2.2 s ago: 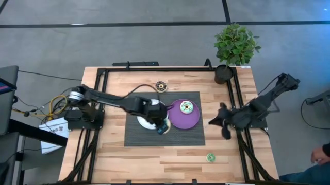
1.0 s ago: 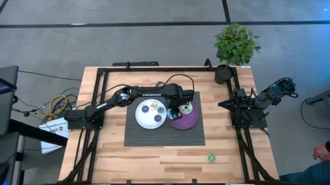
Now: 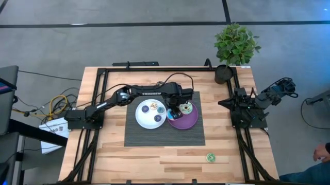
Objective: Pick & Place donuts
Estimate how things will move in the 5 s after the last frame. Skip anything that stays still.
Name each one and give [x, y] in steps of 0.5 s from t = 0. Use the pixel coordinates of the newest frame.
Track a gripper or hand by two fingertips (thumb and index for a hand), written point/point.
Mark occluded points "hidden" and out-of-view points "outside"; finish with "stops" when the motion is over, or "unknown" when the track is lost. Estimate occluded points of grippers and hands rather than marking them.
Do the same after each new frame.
human hand: [321, 161]/[315, 160] [322, 162]/[316, 160] [325, 162]/[322, 158] outside outside outside outside outside outside outside outside
robot's left gripper: [170, 109]/[173, 114] [169, 105]/[173, 113] [169, 101]/[173, 108] [170, 97]/[174, 107] [168, 112]/[170, 121] [163, 121]/[164, 128] [147, 113]/[147, 121] [129, 107]/[129, 114] [127, 106]/[127, 113] [128, 105]/[128, 112] [128, 104]/[128, 110]
robot's right gripper: [218, 103]/[218, 103] [218, 103]/[218, 103] [218, 104]/[218, 104] [218, 104]/[218, 104] [213, 108]/[213, 108] [207, 110]/[207, 110] [194, 117]/[194, 117] [198, 139]/[198, 139] [203, 151]/[207, 149] [207, 156]/[217, 152] [207, 161]/[216, 157]

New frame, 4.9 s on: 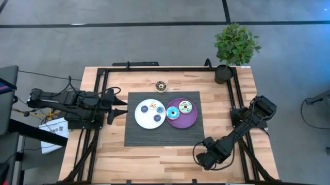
robot's right gripper: [208, 159]/[217, 155] [207, 162]/[217, 157] [208, 161]/[217, 157] [209, 161]/[215, 158] [209, 161]/[214, 159] [205, 162]/[210, 159] [185, 148]/[188, 144] [160, 120]/[162, 116] [140, 110]/[142, 106] [147, 118]/[150, 115] [147, 120]/[151, 114]

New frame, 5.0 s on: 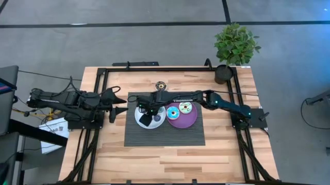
robot's left gripper: [127, 102]/[129, 108] [127, 102]/[128, 108] [127, 102]/[128, 108] [127, 102]/[128, 108] [127, 100]/[128, 106] [131, 99]/[133, 106] [127, 103]/[127, 110] [128, 108]/[127, 115] stops
robot's right gripper: [147, 120]/[151, 114] [149, 119]/[154, 113] [147, 111]/[151, 104] [156, 103]/[157, 100] [164, 91]/[164, 91] [162, 80]/[162, 80] [162, 75]/[163, 73] [162, 79]/[166, 73] [162, 84]/[166, 78] stops

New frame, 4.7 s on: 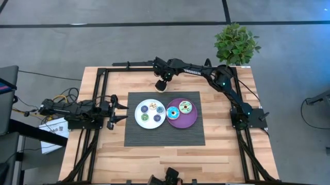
robot's right gripper: [161, 85]/[165, 79] [162, 86]/[166, 80] [163, 85]/[166, 81] [163, 85]/[166, 81] [165, 78]/[169, 74] [173, 87]/[177, 85] [172, 89]/[176, 88] [158, 79]/[163, 78] [157, 77]/[165, 75] [162, 86]/[169, 84] [162, 87]/[168, 85]

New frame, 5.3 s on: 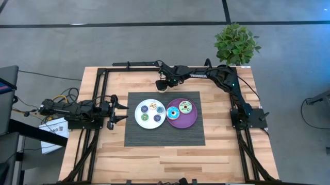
chocolate frosted donut: [161, 87] [162, 87] [163, 88] [163, 88] [163, 88] [163, 88] [163, 88] [163, 88] [164, 88] [165, 85] [170, 91]
robot's right gripper: [164, 87]/[168, 85] [165, 87]/[169, 86] [165, 87]/[169, 86] [166, 87]/[169, 86] [166, 84]/[168, 83] [164, 84]/[170, 82] [165, 88]/[171, 86] [165, 87]/[169, 86] [167, 87]/[169, 86] [167, 85]/[169, 85] [172, 86]/[173, 86]

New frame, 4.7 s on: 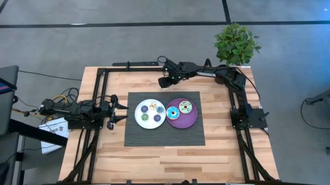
chocolate frosted donut: [165, 83] [174, 96] [183, 115] [184, 119] stops
robot's right gripper: [167, 83]/[168, 83] [178, 94]/[179, 94] [185, 114]/[186, 113] [188, 118]/[188, 118] [189, 118]/[190, 118] [187, 118]/[191, 117] [187, 118]/[192, 115] [182, 116]/[183, 111] [190, 117]/[191, 113] [201, 115]/[201, 111] [207, 113]/[207, 109]

